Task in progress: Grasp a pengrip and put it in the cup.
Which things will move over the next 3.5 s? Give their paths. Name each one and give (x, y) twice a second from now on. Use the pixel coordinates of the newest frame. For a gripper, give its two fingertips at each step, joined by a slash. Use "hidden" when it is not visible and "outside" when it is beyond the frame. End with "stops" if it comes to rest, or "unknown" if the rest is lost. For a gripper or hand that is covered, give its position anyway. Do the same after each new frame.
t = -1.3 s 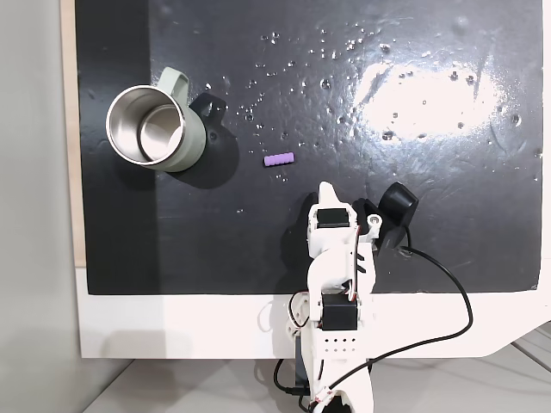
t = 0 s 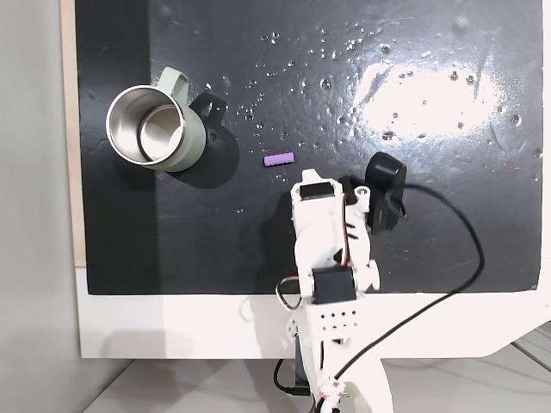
gripper: (312, 171)/(312, 171) (308, 159)/(308, 159) (288, 151)/(290, 132) (283, 171)/(283, 149) (275, 167)/(275, 166) (215, 135)/(215, 134) (153, 117)/(153, 116) (140, 119)/(125, 93)

